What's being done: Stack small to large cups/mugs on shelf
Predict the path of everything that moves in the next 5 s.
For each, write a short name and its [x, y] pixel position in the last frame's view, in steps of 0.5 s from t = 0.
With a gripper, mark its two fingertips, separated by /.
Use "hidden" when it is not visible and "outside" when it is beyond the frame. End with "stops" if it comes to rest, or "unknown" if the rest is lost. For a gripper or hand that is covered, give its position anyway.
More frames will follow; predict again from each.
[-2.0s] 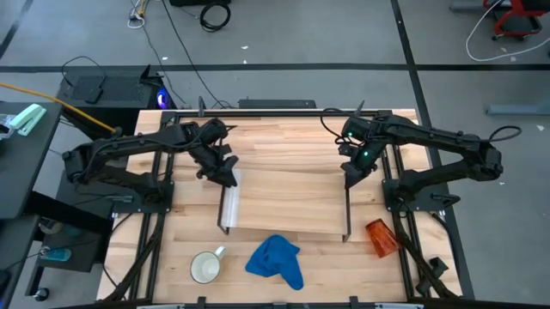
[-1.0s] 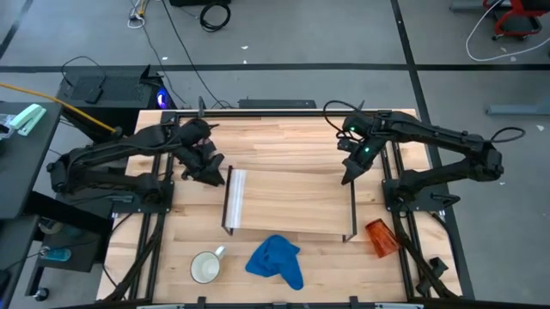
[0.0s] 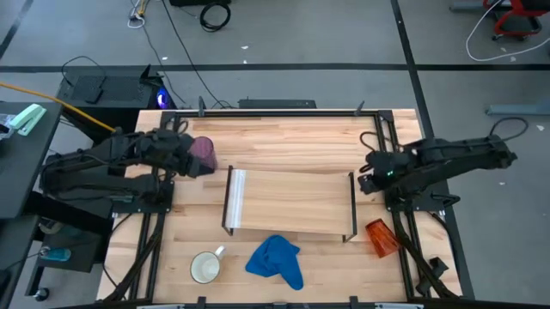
robot's left gripper: [212, 171]/[214, 172] [218, 193]/[221, 194] [222, 201]/[224, 202] [220, 206]/[222, 207] [220, 202]/[222, 202] [221, 199]/[223, 200] stops
robot's right gripper: [361, 191]/[361, 191] [355, 197]/[355, 197] [351, 196]/[351, 196] [346, 191]/[346, 191] [345, 191]/[345, 191] [345, 192]/[345, 192] [349, 190]/[349, 190] [360, 200]/[360, 200] [367, 223]/[367, 223] [357, 231]/[357, 231] [353, 230]/[353, 230]

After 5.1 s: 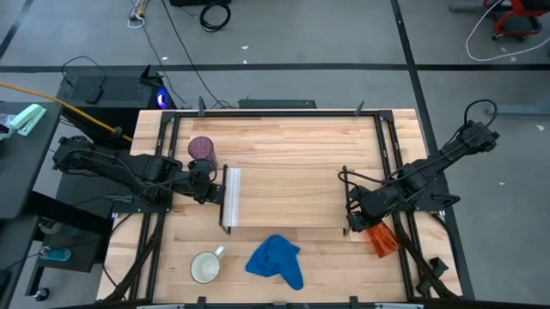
robot's left gripper: [220, 195]/[222, 196] [220, 196]/[222, 197] [219, 196]/[221, 197] [220, 195]/[222, 196] [220, 195]/[222, 196] [216, 189]/[219, 190] [215, 170]/[217, 171] [222, 156]/[223, 158] [222, 153]/[222, 155] [222, 152]/[222, 154] [222, 156]/[223, 158]
robot's right gripper: [353, 230]/[353, 230] [353, 223]/[353, 223] [347, 218]/[347, 218] [348, 217]/[348, 217] [349, 217]/[350, 217] [355, 214]/[355, 213] [364, 207]/[364, 206] [387, 196]/[386, 196] [410, 223]/[410, 222] [420, 246]/[420, 246] [409, 251]/[409, 250]

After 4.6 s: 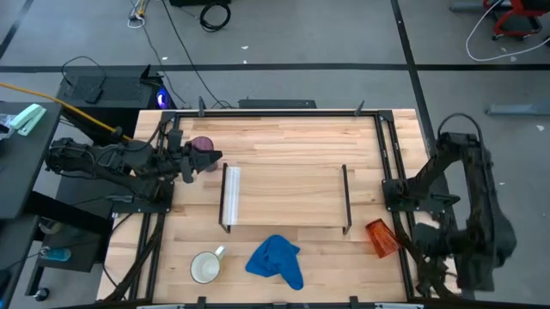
orange translucent cup: [382, 238] [382, 238] [382, 238] [382, 238] [382, 237] [381, 230] [379, 223] [377, 216] stops
robot's left gripper: [222, 152]/[222, 154] [223, 158]/[223, 160] [223, 163]/[223, 165] stops
robot's right gripper: [419, 248]/[419, 248] [405, 254]/[406, 254] [389, 266]/[389, 266] [395, 267]/[395, 265] [395, 262]/[396, 254] [391, 256]/[393, 247] [379, 248]/[383, 240] [372, 233]/[378, 227] [372, 238]/[377, 231] [370, 243]/[372, 236] [380, 242]/[383, 236]

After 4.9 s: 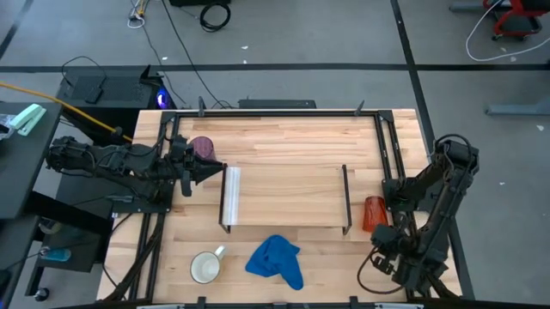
orange translucent cup: [376, 215] [375, 215] [375, 215] [376, 214] [376, 208] [376, 208] [376, 208] [376, 207] [371, 206] [364, 207] [362, 210]
robot's right gripper: [379, 244]/[382, 237] [380, 236]/[384, 230] [377, 238]/[381, 232] [377, 235]/[381, 227] [378, 233]/[383, 224] [380, 229]/[384, 219] [378, 224]/[383, 215] [381, 219]/[386, 211] [378, 215]/[383, 208] [375, 210]/[377, 208] [374, 211]/[374, 211]

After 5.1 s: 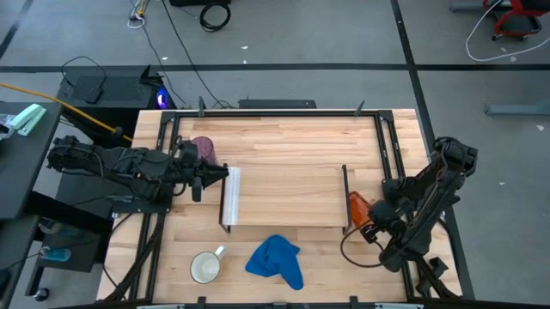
orange translucent cup: [363, 210] [369, 217] [386, 226] [380, 216] [368, 190] [342, 156] [313, 151] [313, 141] [313, 130] [318, 155] [324, 180]
robot's right gripper: [376, 212]/[376, 211] [385, 217]/[385, 217] [406, 223]/[406, 223] [407, 221]/[407, 220] [386, 190]/[386, 190] [360, 158]/[360, 158] [324, 157]/[324, 157] [327, 146]/[327, 145] [330, 129]/[330, 128] [327, 151]/[327, 151] [339, 185]/[340, 184]

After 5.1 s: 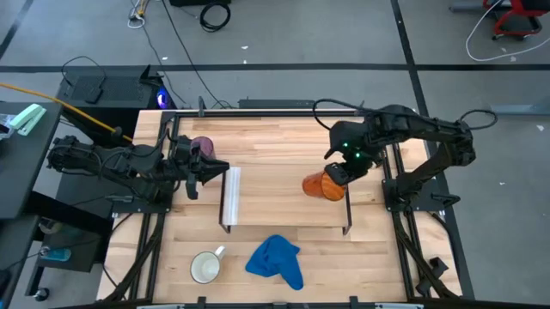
orange translucent cup: [325, 185] [332, 194] stops
robot's right gripper: [342, 186]/[342, 186] [348, 194]/[348, 193] [348, 194]/[349, 194] [348, 193]/[348, 193] [348, 196]/[349, 195] [349, 197]/[350, 197] [348, 198]/[350, 197] [348, 198]/[350, 197] [346, 198]/[351, 195] [342, 193]/[347, 191] [343, 182]/[348, 180]

